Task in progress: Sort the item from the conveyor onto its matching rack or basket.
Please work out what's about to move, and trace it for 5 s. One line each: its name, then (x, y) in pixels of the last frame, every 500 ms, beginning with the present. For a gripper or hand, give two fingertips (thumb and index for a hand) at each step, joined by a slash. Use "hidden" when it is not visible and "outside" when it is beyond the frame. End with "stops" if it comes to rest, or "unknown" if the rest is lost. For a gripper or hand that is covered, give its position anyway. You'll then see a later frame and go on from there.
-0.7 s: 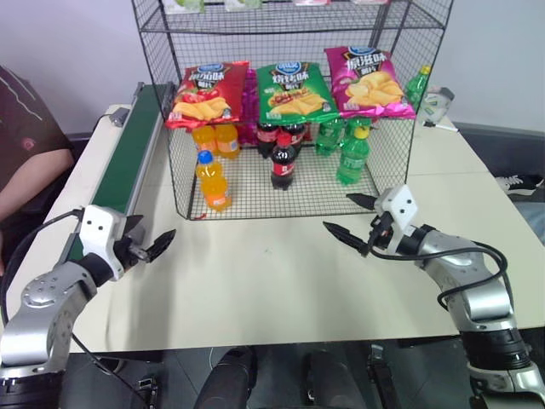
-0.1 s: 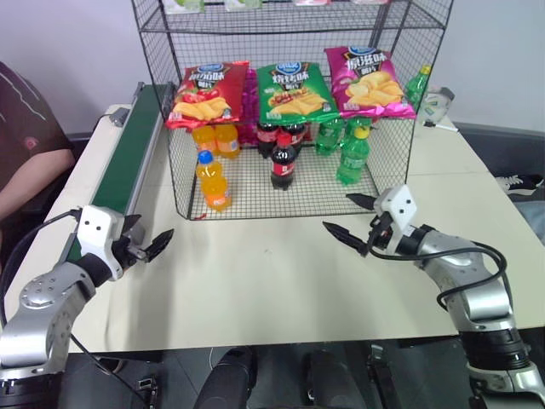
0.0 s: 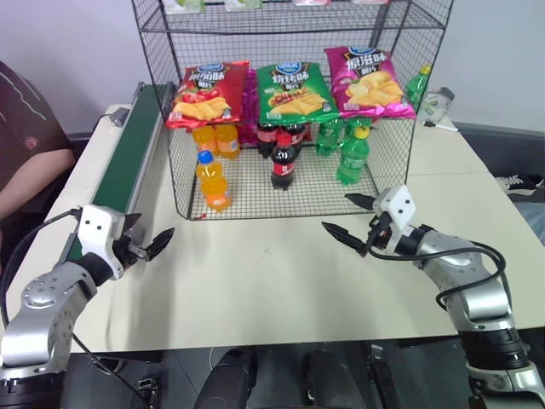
orange soda bottle with blue cap: (214, 182) (214, 182) (214, 182) (197, 172) (111, 109) (103, 92) (120, 90) (132, 91) (126, 103) (118, 118) (109, 134)
left gripper: (142, 214)/(175, 228) (141, 214)/(174, 227) (140, 216)/(174, 226) (140, 214)/(174, 222) (137, 217)/(171, 224) (126, 216)/(164, 222) (114, 213)/(156, 217) (95, 210)/(140, 212) (68, 208)/(114, 208) (66, 209)/(110, 208) (61, 206)/(106, 204)
right gripper: (321, 222)/(344, 195) (317, 219)/(341, 192) (313, 216)/(338, 190) (314, 214)/(339, 188) (312, 215)/(337, 189) (309, 212)/(334, 187) (305, 208)/(331, 184) (295, 209)/(321, 184) (272, 221)/(295, 193) (267, 224)/(289, 195) (266, 224)/(288, 195)
hand on the right: outside outside (167, 148)/(181, 147) (179, 142)/(193, 138) (99, 78)/(111, 74) outside outside outside outside outside outside

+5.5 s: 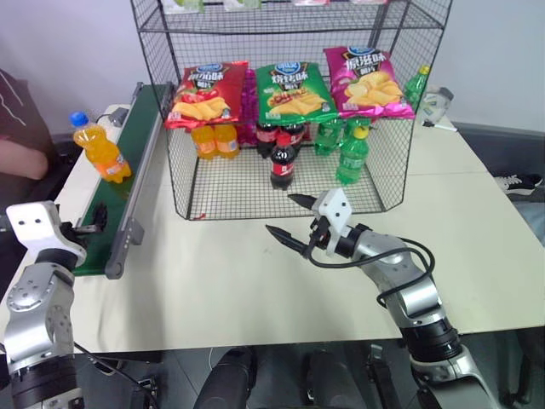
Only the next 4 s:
orange soda bottle with blue cap: (101, 150) (90, 173) (79, 194) (107, 193) (144, 188) (181, 182) (201, 187) (211, 184) (220, 182)
left gripper: (57, 204)/(102, 202) (56, 206)/(101, 200) (53, 204)/(97, 195) (84, 193)/(127, 187) (124, 181)/(166, 178) (163, 168)/(204, 169) (184, 173)/(219, 173) (194, 170)/(227, 171) (203, 168)/(234, 168)
right gripper: (265, 225)/(287, 195) (264, 224)/(286, 194) (263, 225)/(285, 196) (268, 222)/(290, 193) (275, 218)/(298, 189) (282, 214)/(305, 185) (286, 214)/(310, 186) (287, 214)/(313, 185) (289, 214)/(315, 185)

